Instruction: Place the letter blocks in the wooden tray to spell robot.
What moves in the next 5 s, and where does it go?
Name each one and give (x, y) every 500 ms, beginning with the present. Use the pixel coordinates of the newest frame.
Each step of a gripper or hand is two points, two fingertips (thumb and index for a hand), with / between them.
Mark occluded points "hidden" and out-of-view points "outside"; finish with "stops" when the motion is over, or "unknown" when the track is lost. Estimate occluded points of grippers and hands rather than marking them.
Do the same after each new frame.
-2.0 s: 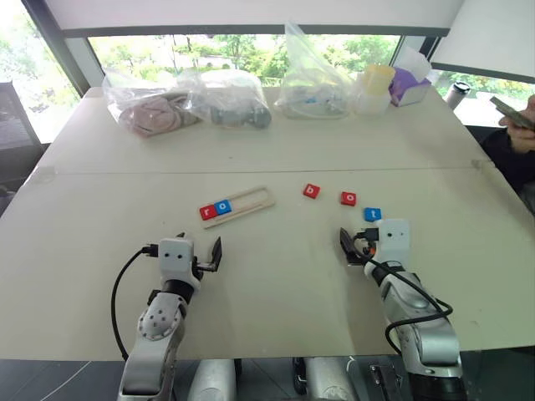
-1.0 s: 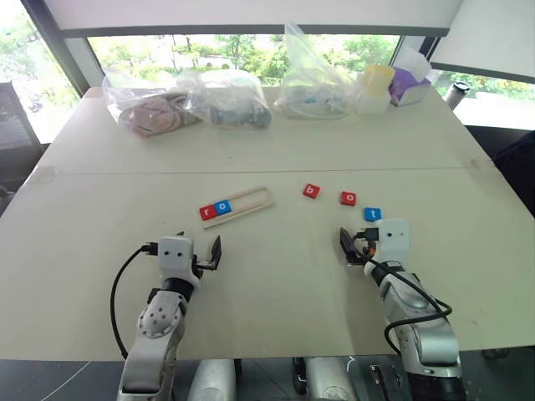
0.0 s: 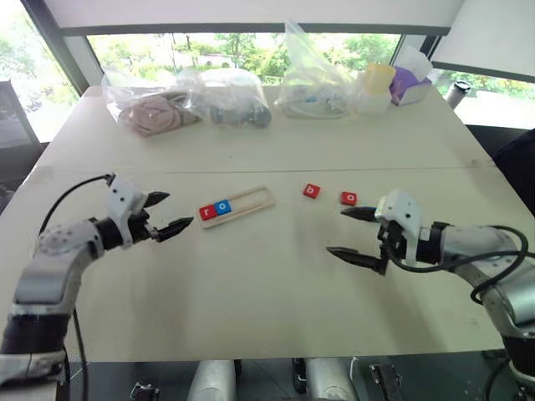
wooden tray: (237, 207) (240, 206) (243, 205) (245, 205) (250, 204) (265, 216) (282, 232) (301, 250) (310, 259) (306, 259) (297, 258)
red letter r block: (208, 212) (211, 212) (214, 212) (217, 210) (222, 209) (237, 219) (253, 231) (269, 245) (276, 253) (273, 253) (263, 253)
blue letter o block: (222, 207) (226, 206) (229, 206) (231, 205) (237, 204) (252, 215) (270, 229) (286, 246) (293, 253) (290, 254) (280, 253)
red letter b block: (311, 190) (315, 191) (316, 191) (317, 191) (323, 192) (325, 194) (326, 194) (327, 195) (327, 195) (323, 194) (312, 191)
red letter o block: (349, 198) (352, 199) (353, 200) (354, 200) (359, 201) hidden hidden hidden (364, 204) (364, 204) hidden
left gripper: (170, 195)/(193, 218) (196, 199)/(207, 225) (210, 203)/(219, 230) (212, 199)/(224, 225) (217, 198)/(230, 224) (233, 207)/(242, 235) (252, 219)/(257, 248) (270, 234)/(271, 264) (277, 239)/(277, 272) (266, 235)/(267, 270) (237, 233)/(242, 267)
right gripper: (326, 248)/(340, 212) (318, 238)/(334, 202) (314, 241)/(333, 206) (313, 239)/(333, 204) (313, 238)/(333, 204) (314, 237)/(334, 202) (316, 236)/(336, 202) (318, 237)/(338, 202) (318, 237)/(339, 204) (314, 231)/(335, 199) (304, 216)/(327, 187)

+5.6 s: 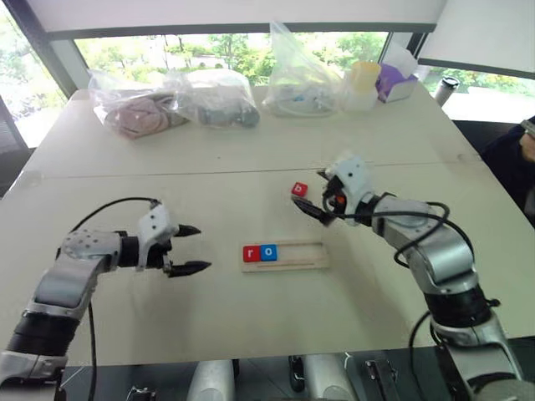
red letter b block: (299, 189) (299, 189) hidden hidden hidden hidden hidden (373, 246) (372, 253) stops
smartphone: (532, 129) (533, 118) (526, 121) (519, 123) (515, 122) (518, 125) (524, 128) (522, 125) (528, 120) stops
left gripper: (201, 231)/(211, 264) (216, 199)/(235, 228) (219, 195)/(240, 224) (221, 196)/(242, 224) (221, 195)/(242, 223) (226, 197)/(246, 226) (235, 202)/(251, 234) (239, 206)/(252, 240) (238, 210)/(250, 244) (233, 215)/(243, 252) (232, 218)/(241, 255)
right gripper: (292, 198)/(317, 172) (288, 176)/(322, 167) (278, 189)/(311, 183) (278, 187)/(305, 185) (281, 187)/(299, 189) (307, 187)/(322, 188) (351, 208)/(366, 204) (363, 250)/(379, 238) (361, 255)/(384, 231) (380, 265)/(387, 226) (370, 271)/(372, 237)
human hand: (532, 120)/(523, 138) (533, 119)/(527, 131) (526, 112)/(512, 128) (518, 111)/(503, 128) (513, 109)/(498, 127) (517, 112)/(502, 129) (525, 116)/(510, 133) (521, 113)/(506, 130) (531, 115)/(519, 131) stops

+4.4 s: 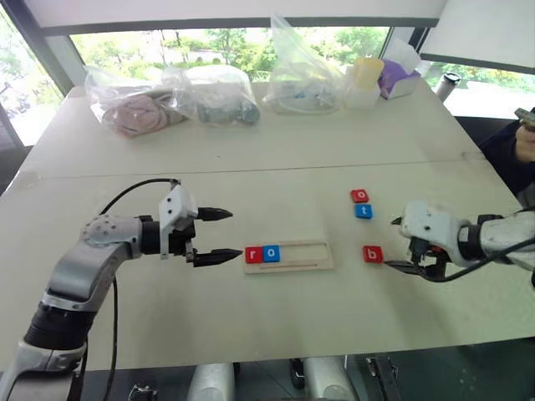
red letter b block: (372, 254) (371, 253) (369, 252) (330, 226) (295, 245) (288, 247) stops
left gripper: (233, 215)/(243, 251) (232, 218)/(241, 255) (232, 217)/(242, 256) (232, 221)/(241, 261) (228, 230)/(236, 271) (228, 230)/(236, 271) (228, 225)/(237, 265) (229, 221)/(239, 261) stops
right gripper: (383, 262)/(390, 223) (370, 273)/(373, 236) (368, 262)/(367, 243) (329, 236)/(329, 217) (295, 254)/(294, 236) (289, 256)/(288, 238) (290, 263)/(285, 235) (293, 252)/(291, 218) (310, 189)/(329, 167) (343, 197)/(372, 184) (354, 194)/(370, 187)

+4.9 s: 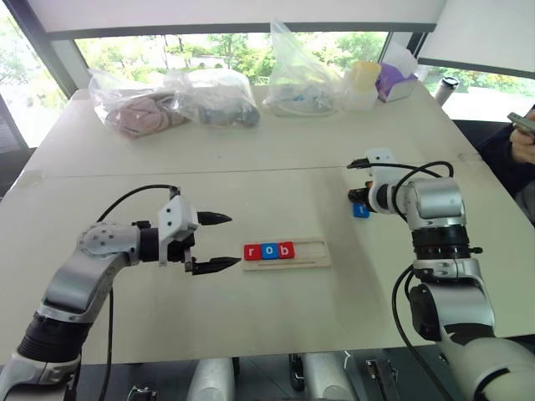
red letter o block: (358, 195) hidden hidden (377, 256) (380, 259) (376, 256) (369, 253) (335, 247) (305, 243) (303, 245) (302, 247)
left gripper: (232, 219)/(242, 259) (233, 217)/(242, 257) (237, 215)/(245, 256) (240, 213)/(247, 254) (243, 212)/(250, 253) (243, 210)/(251, 251) (239, 213)/(247, 254) (238, 215)/(246, 256) stops
right gripper: (349, 197)/(366, 190) (370, 181)/(385, 174) (364, 215)/(386, 204) (357, 248)/(386, 235) (373, 250)/(389, 217) (379, 267)/(380, 234) (369, 262)/(370, 243) (336, 257)/(336, 238) (308, 252)/(306, 234) (306, 254)/(304, 236) (305, 260)/(301, 234)

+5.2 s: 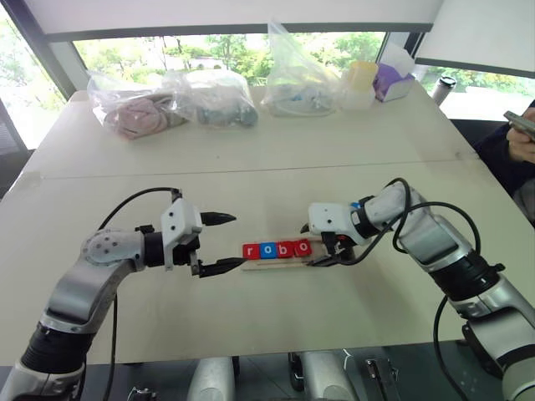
blue letter t block: (359, 209) hidden hidden hidden hidden (359, 209) (361, 209) (364, 222) (365, 243) (365, 248) (367, 249)
smartphone: (523, 123) (522, 124) (522, 124) (522, 124) (523, 125) (522, 125) (517, 134) (507, 149) (508, 155) (511, 152) (513, 149)
right gripper: (305, 264)/(300, 232) (303, 232)/(303, 198) (304, 231)/(309, 198) (303, 240)/(306, 205) (308, 226)/(316, 192) (345, 209)/(369, 192) (351, 211)/(373, 203) (356, 225)/(370, 217) (354, 249)/(372, 234) (352, 252)/(371, 223) (362, 255)/(366, 220)
human hand: (524, 114)/(511, 130) (522, 115)/(509, 131) (522, 115)/(508, 131) (522, 115)/(509, 131) (524, 116)/(511, 132) (523, 116)/(509, 132) (517, 122)/(508, 145) (504, 131)/(498, 162) (502, 132)/(487, 160) (502, 134)/(491, 160) (498, 138)/(494, 158)

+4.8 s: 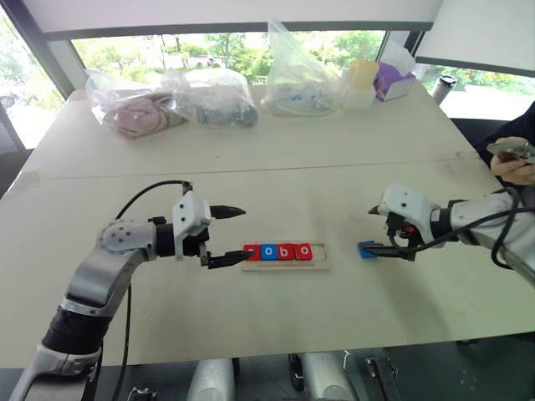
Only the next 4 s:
blue letter t block: (368, 249) (366, 249) (350, 242) (328, 245) (319, 251) stops
smartphone: (513, 150) (513, 149) (517, 150) (512, 161) (512, 160) (516, 145) (515, 144) (520, 140) (526, 132)
right gripper: (361, 247)/(368, 212) (364, 267)/(364, 231) (349, 251)/(350, 233) (326, 254)/(327, 236) (319, 260)/(320, 241) (315, 260)/(316, 241) (313, 260)/(313, 241) (314, 265)/(313, 233) (314, 262)/(313, 226)
human hand: (499, 141)/(494, 159) (497, 134)/(494, 157) (507, 136)/(499, 158) (507, 136)/(493, 168) (510, 135)/(495, 165) (511, 132)/(497, 153) (511, 135)/(496, 154) (519, 128)/(508, 148) (527, 121)/(517, 141)

